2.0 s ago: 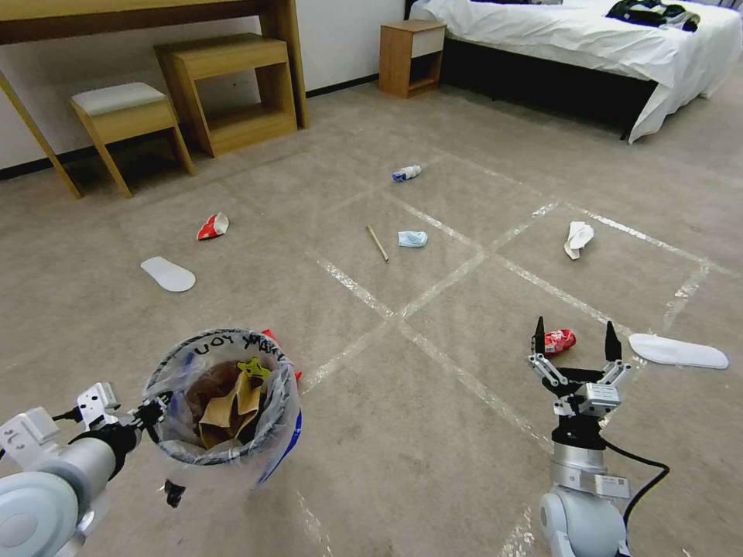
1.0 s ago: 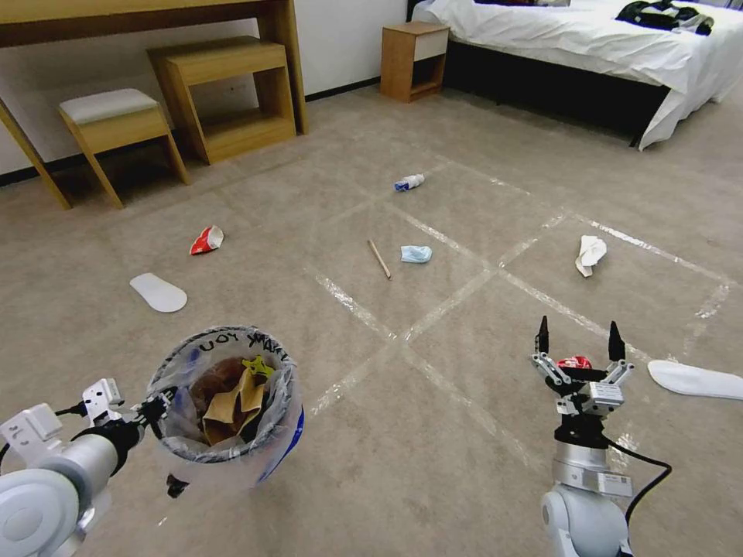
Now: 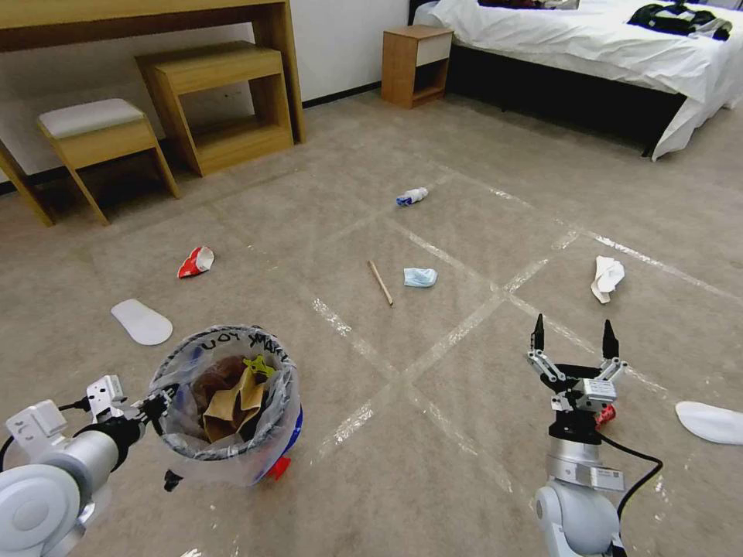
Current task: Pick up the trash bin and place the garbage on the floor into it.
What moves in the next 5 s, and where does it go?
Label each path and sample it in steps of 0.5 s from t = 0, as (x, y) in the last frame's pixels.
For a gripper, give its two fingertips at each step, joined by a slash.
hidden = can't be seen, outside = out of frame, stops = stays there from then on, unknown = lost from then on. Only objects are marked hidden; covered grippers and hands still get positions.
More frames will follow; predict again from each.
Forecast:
robot's right gripper: (609, 325)/(542, 318) (613, 316)/(546, 309) (650, 283)/(583, 276) (719, 289)/(650, 294) (688, 380)/(632, 367) (643, 420)/(596, 398) (641, 442)/(595, 415) (626, 441)/(583, 412) (622, 436)/(580, 407) (615, 423)/(575, 396) (614, 426)/(574, 400)

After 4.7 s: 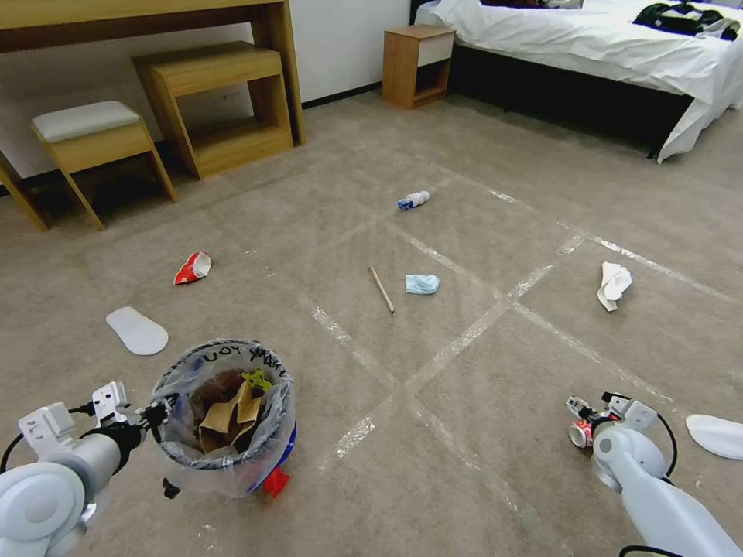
robot's right gripper: (614, 423)/(574, 397) (619, 426)/(578, 400) (625, 433)/(584, 406) (623, 444)/(582, 416) (611, 447)/(572, 420) (597, 446)/(559, 420) (596, 440)/(557, 414) (603, 438)/(564, 412) (601, 437)/(563, 411) (597, 437)/(558, 411) (591, 431)/(554, 405)

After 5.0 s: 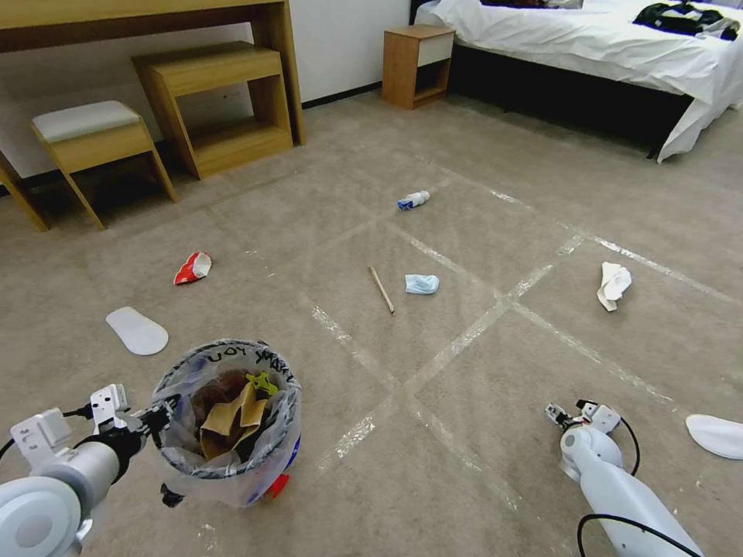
trash bin with plastic liner: (228, 422) (228, 422) (229, 423) (231, 424) (230, 424) (229, 422) (231, 417) (234, 411) (239, 405) stops
crushed red soda can: hidden (594, 427) hidden hidden (585, 395) (587, 382) (607, 289) (630, 176) (524, 133) (349, 198) (279, 261)
robot's left gripper: (176, 398)/(176, 398) (177, 399)/(177, 399) (179, 399)/(179, 399) (181, 400)/(181, 400) (180, 400)/(181, 400) (178, 397)/(178, 397) (178, 395)/(179, 395) (184, 385)/(184, 385) (189, 379)/(189, 379) stops
robot's right gripper: (591, 431)/(554, 405) (583, 426)/(549, 399) (593, 422)/(558, 395) (593, 421)/(562, 397) (578, 402)/(566, 393) (575, 387)/(572, 384) (590, 349)/(587, 347) (621, 190)/(617, 189) (529, 142)/(526, 143) (368, 204)/(365, 207) (268, 285)/(265, 289)

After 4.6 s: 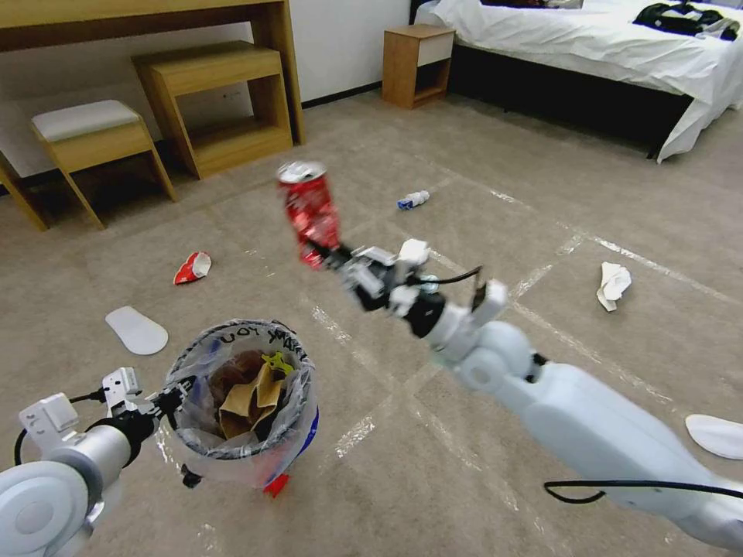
crushed red soda can: (310, 216) (272, 273) (233, 330) (228, 350) (234, 388) (241, 424) (241, 424) (238, 425) (235, 429) stops
robot's left gripper: (192, 380)/(193, 380) (192, 379)/(192, 379) (193, 378)/(193, 378) (195, 380)/(195, 380) (195, 380)/(195, 380) (194, 380)/(194, 380) (191, 380)/(191, 379) (190, 380)/(190, 380) (185, 382)/(185, 382) (174, 391)/(174, 391) (181, 394)/(181, 394)
robot's right gripper: (323, 234)/(320, 238) (263, 297)/(260, 302) (245, 344)/(242, 348) (237, 357)/(234, 361) (245, 352)/(229, 374) (258, 341)/(228, 386) (274, 239)/(235, 279) (444, 162)/(398, 177) (564, 227)/(508, 227) (585, 272)/(523, 270) (573, 293)/(513, 291)

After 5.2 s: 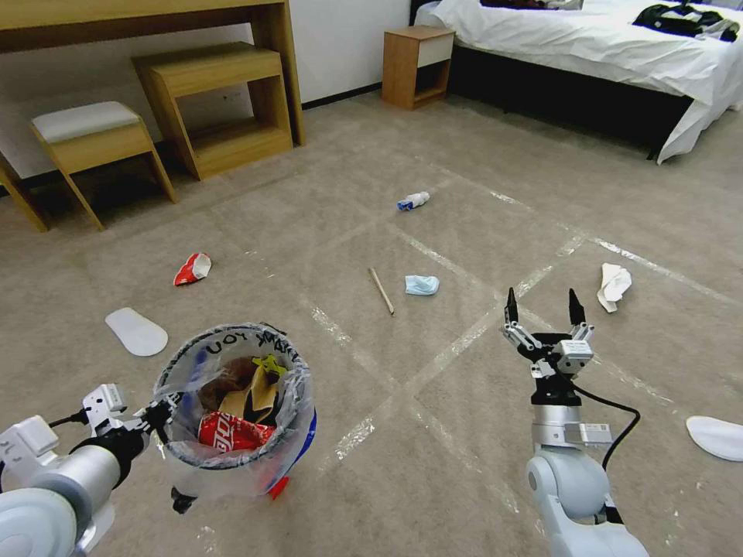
trash bin with plastic liner: (234, 410) (234, 407) (234, 407) (232, 404) (230, 403) (231, 403) (230, 403) (229, 402) stops
crushed red soda can: (236, 433) (236, 431) (234, 431) (232, 427) (229, 426) (229, 426) (229, 425) (226, 423) stops
robot's left gripper: (181, 392)/(181, 392) (180, 390)/(180, 390) (180, 389)/(180, 389) (178, 386)/(179, 386) (177, 385)/(177, 385) (178, 385)/(178, 384) (180, 382)/(180, 382) (176, 380)/(177, 380) (176, 379)/(176, 379) (175, 379)/(176, 379) (170, 379)/(170, 379)
robot's right gripper: (572, 293)/(512, 291) (575, 293)/(515, 291) (570, 296)/(510, 295) (564, 291)/(505, 291) (560, 291)/(502, 290) (563, 289)/(504, 289) (565, 286)/(505, 286) (559, 284)/(499, 284) (553, 286)/(494, 287) (546, 287)/(488, 289) (517, 265)/(463, 272)

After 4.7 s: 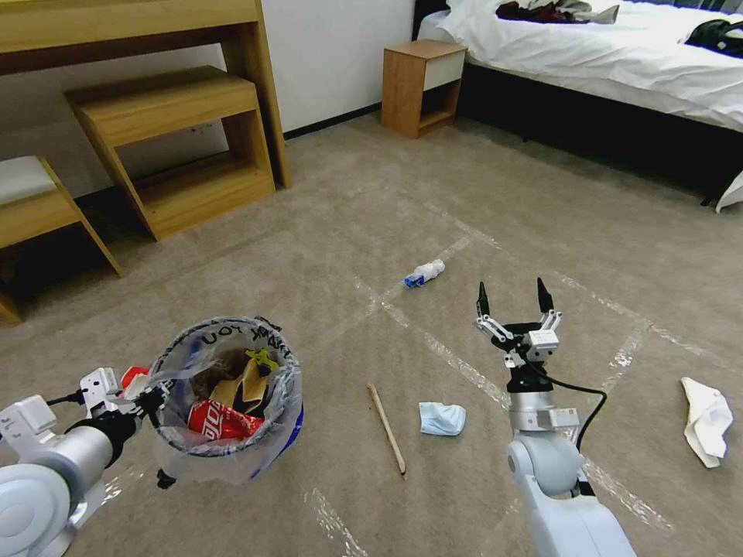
robot's right gripper: (540, 281)/(483, 285) (496, 258)/(447, 272) (429, 295)/(393, 312) (403, 344)/(368, 358) (428, 392)/(392, 405) (424, 406)/(388, 420) (417, 405)/(382, 420) (404, 403)/(370, 418) (406, 406)/(373, 421) (402, 407)/(369, 421) (399, 410)/(365, 424)

